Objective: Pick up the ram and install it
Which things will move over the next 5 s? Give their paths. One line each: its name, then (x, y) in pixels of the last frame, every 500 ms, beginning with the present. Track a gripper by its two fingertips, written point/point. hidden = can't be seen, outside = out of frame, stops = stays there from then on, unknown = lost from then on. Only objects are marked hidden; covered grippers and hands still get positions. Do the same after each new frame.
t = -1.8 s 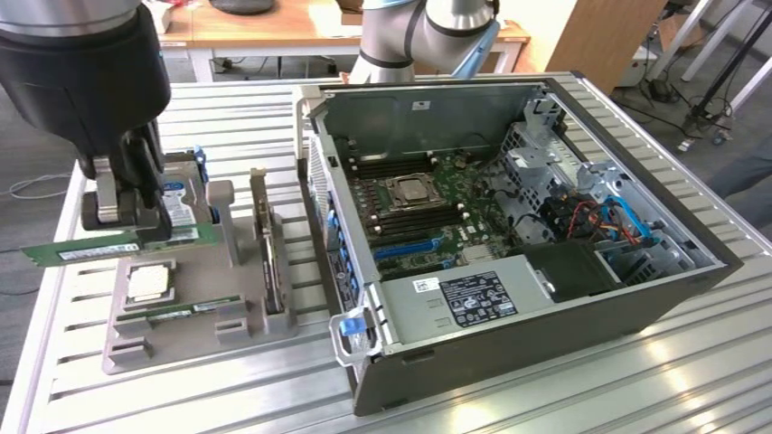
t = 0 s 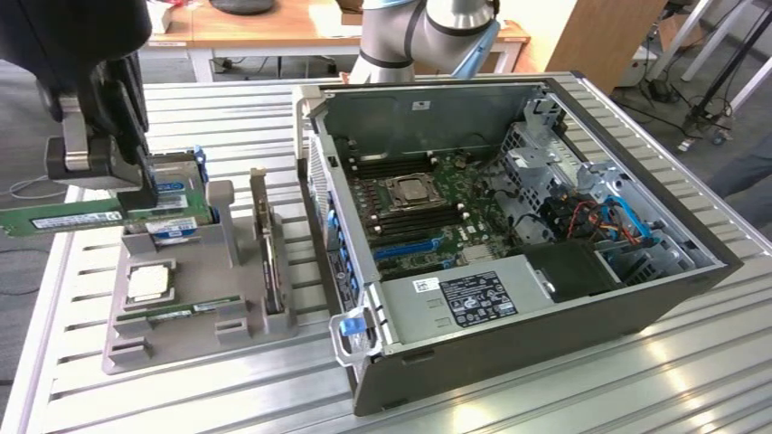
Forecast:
green RAM stick: (104, 213) (99, 205) (94, 197) (92, 193) (94, 193) (99, 193) (113, 191) (127, 189) (145, 187) (165, 185) (185, 183)
gripper: (142, 201)/(142, 203) (138, 191)/(137, 193) (133, 180)/(132, 182) (132, 179)/(132, 181) (132, 179)/(132, 181) (138, 178)/(138, 180) (154, 176)/(154, 178) (172, 175)/(172, 176) (188, 173)/(188, 175) (205, 171)/(205, 173) (223, 170)/(223, 171)

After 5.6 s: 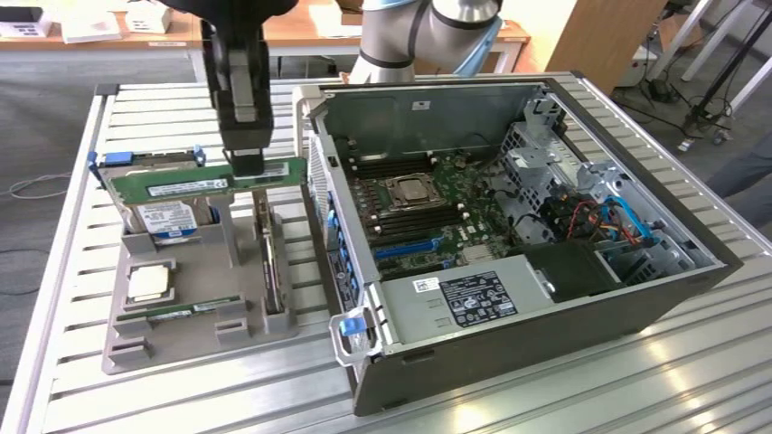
green RAM stick: (210, 181) (228, 179) (248, 177) (269, 175) (289, 173) (310, 171) (325, 170) (339, 168) (353, 167) (369, 165) (382, 164)
gripper: (247, 167)/(247, 169) (267, 165)/(267, 167) (286, 163)/(287, 165) (306, 161)/(307, 163) (325, 159)/(325, 161) (342, 158)/(342, 159) (357, 156)/(358, 157) (372, 155)/(373, 156) (386, 153)/(387, 155) (399, 152)/(400, 153) (411, 151)/(412, 152)

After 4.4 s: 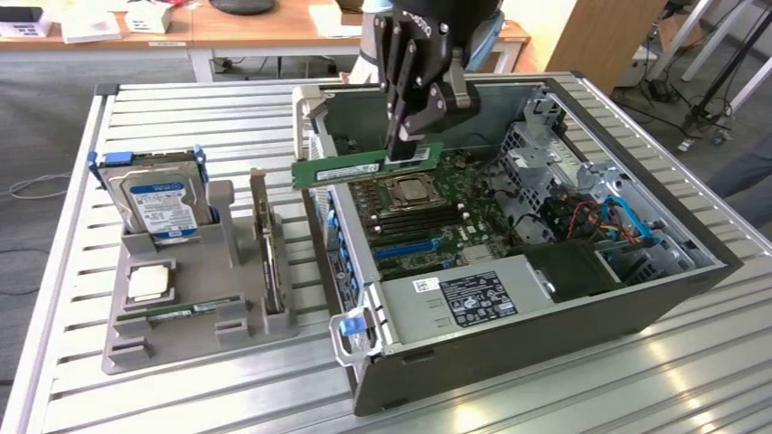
green RAM stick: (367, 165) (380, 164) (391, 163) (399, 162) (409, 161) (420, 160) (425, 159) (431, 159) (436, 158) (442, 157) (442, 154)
gripper: (397, 152)/(397, 153) (409, 151)/(410, 152) (419, 150)/(420, 151) (430, 149)/(430, 150) (440, 148)/(441, 149) (449, 147)/(450, 148) (460, 146)/(461, 147) (471, 144)/(472, 146) stops

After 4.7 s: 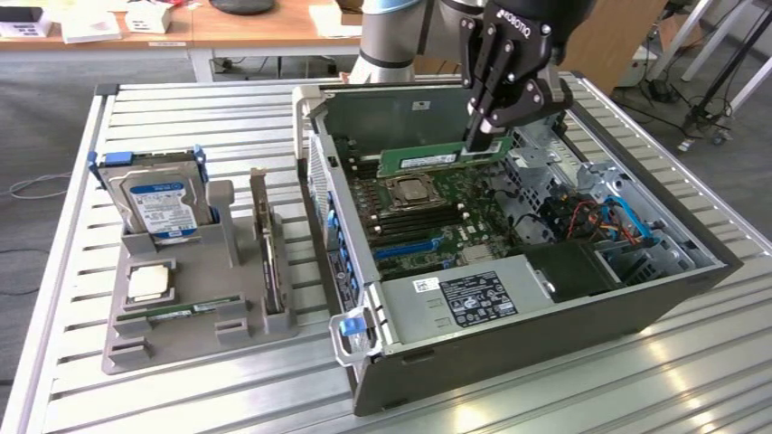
green RAM stick: (444, 157) (441, 152) (439, 148) (436, 143) (433, 139) (428, 132) (422, 123) (417, 116) (413, 111) stops
gripper: (473, 144)/(474, 145) (472, 143)/(473, 144) (471, 141)/(472, 142) (466, 135)/(467, 136) (460, 128)/(461, 129) (454, 120)/(455, 121) (449, 113)/(449, 114) (443, 106)/(444, 107) (438, 100)/(438, 101) stops

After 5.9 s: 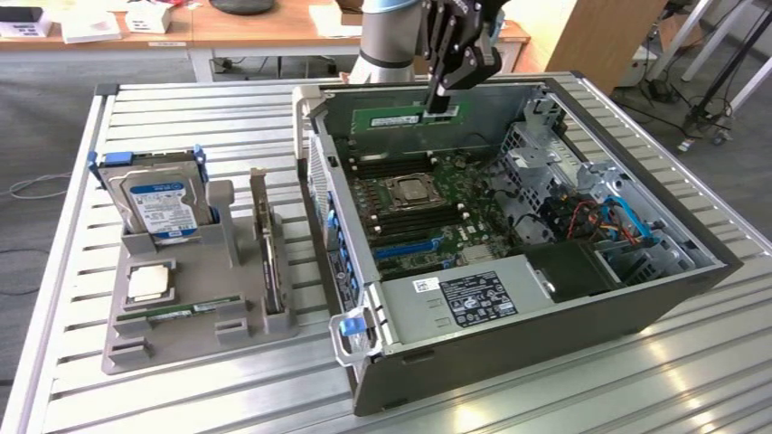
green RAM stick: (409, 118) (410, 119) (411, 120) (412, 120) (419, 120) (428, 120) (436, 120) (445, 119) (455, 118) stops
gripper: (433, 108)/(434, 109) (432, 111)/(433, 112) (432, 111)/(433, 112) (436, 111)/(436, 112) (441, 111)/(441, 112) (448, 110)/(448, 111) (458, 110)/(458, 111) (469, 109)/(470, 110) (477, 109)/(478, 110) stops

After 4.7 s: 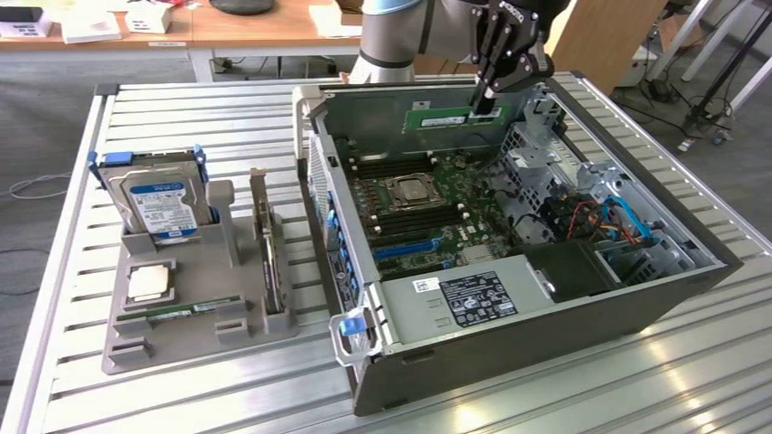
green RAM stick: (456, 118) (454, 120) (453, 123) (452, 126) (450, 129) (449, 132) (447, 135) stops
gripper: (478, 109)/(479, 110) (477, 111)/(478, 112) (476, 113)/(477, 114) (475, 116)/(475, 117) (473, 120)/(474, 121) (472, 123)/(472, 124) (470, 126)/(471, 127) (469, 128)/(469, 129) stops

